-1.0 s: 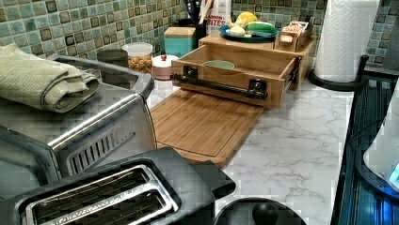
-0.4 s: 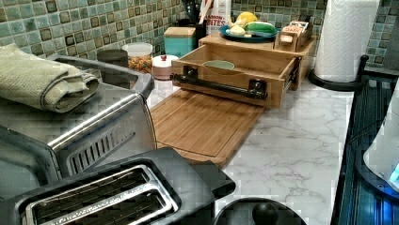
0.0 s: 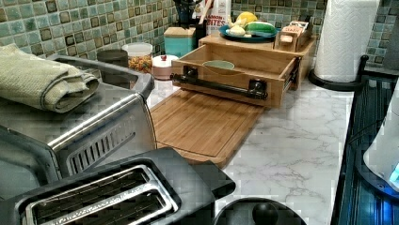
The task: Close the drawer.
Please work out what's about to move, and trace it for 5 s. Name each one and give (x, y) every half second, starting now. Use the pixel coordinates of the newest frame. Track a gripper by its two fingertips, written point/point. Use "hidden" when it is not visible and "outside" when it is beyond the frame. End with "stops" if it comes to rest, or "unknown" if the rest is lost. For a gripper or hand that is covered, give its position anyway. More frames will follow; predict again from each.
wooden drawer with black handle: (234, 73) (234, 73) (234, 73) (234, 73) (234, 73) (235, 73) (236, 72) (242, 67) (249, 62) (252, 59) (252, 59)
black robot gripper: (187, 27)/(191, 26) (185, 49)/(190, 49) (180, 73)/(184, 71) (193, 95)/(198, 94) (190, 103)/(195, 102) (198, 102)/(203, 101) (208, 100)/(213, 99) (215, 91)/(219, 90) (226, 80)/(231, 79) (232, 76)/(236, 75) (231, 75)/(236, 75)

